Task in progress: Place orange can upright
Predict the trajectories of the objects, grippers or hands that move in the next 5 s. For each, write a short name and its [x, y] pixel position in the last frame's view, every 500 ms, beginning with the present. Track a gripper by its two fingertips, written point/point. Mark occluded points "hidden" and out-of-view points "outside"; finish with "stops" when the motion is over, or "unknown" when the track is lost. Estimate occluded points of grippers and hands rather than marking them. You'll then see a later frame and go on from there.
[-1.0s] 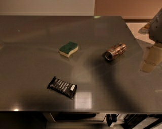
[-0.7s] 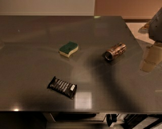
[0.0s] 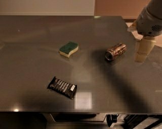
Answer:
orange can: [115, 52] [115, 52] [115, 52] [115, 52] [115, 52] [114, 50] [113, 49] [111, 47] [111, 45] [110, 44] [109, 44]
robot gripper: [128, 30]/[139, 62] [120, 30]/[134, 58] [114, 33]/[130, 58] [109, 35]/[128, 57] [104, 38]/[126, 57] [104, 40]/[121, 56] [104, 42]/[117, 55] [104, 43]/[114, 53] [104, 39]/[112, 50] [105, 37]/[110, 49] [105, 37]/[108, 49]

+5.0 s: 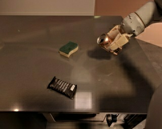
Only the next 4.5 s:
orange can: [109, 44] [108, 47] [106, 50] [104, 54] [101, 56] [98, 56] [95, 56] [94, 57] [94, 57] [96, 57]
robot gripper: [105, 37]/[108, 49] [107, 38]/[107, 51] [106, 42]/[106, 54] [104, 46]/[103, 58] [101, 47]/[100, 60] [99, 47]/[97, 60] [97, 48]/[94, 60] [96, 49]/[93, 61] [96, 49]/[93, 61] [94, 43]/[102, 72]

